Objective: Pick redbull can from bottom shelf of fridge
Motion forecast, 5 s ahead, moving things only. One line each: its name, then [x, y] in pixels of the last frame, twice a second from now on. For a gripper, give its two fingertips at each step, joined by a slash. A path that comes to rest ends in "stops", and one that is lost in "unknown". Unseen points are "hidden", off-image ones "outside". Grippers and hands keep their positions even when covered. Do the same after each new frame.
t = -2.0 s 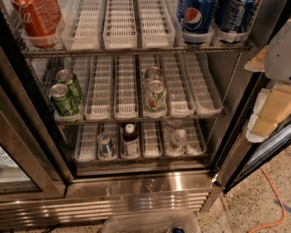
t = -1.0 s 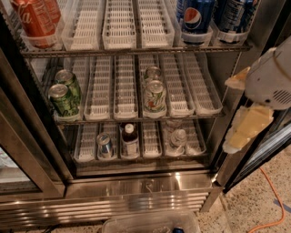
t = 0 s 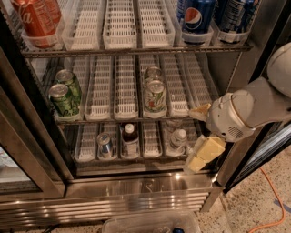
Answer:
robot gripper: [189, 113]/[186, 171] [183, 123]/[178, 183] [173, 145]/[168, 207] [164, 170]/[155, 230] [152, 180]/[138, 231] [141, 185]/[122, 231] [135, 189]/[111, 231] [128, 184]/[102, 231] [124, 178]/[95, 229] [123, 176]/[88, 224] [122, 176]/[84, 223]

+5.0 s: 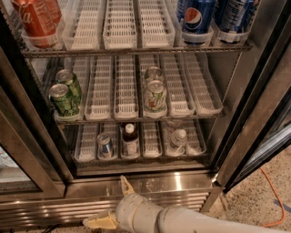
robot gripper: [122, 176]/[84, 223] [117, 173]/[77, 215] [112, 169]/[70, 205] [109, 164]/[65, 195] [109, 161]/[64, 188] [110, 159]/[64, 183] [110, 160]/[64, 182] [112, 156]/[66, 176] [113, 152]/[67, 171] [114, 149]/[69, 166] [118, 146]/[74, 161]

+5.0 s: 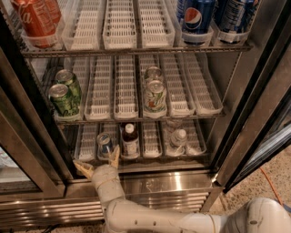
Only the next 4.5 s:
Red Bull can: [105, 145] [105, 145] [103, 145] [100, 144] [100, 144] [101, 144] [98, 142] [95, 142] [96, 147] [98, 151]
robot gripper: [118, 146]/[74, 161] [117, 141]/[76, 157] [114, 140]/[79, 151] [111, 140]/[86, 148] [111, 140]/[90, 147] [111, 139]/[91, 146] [109, 137]/[89, 144] [105, 137]/[85, 144] [108, 141]/[86, 147] [110, 145]/[87, 151]

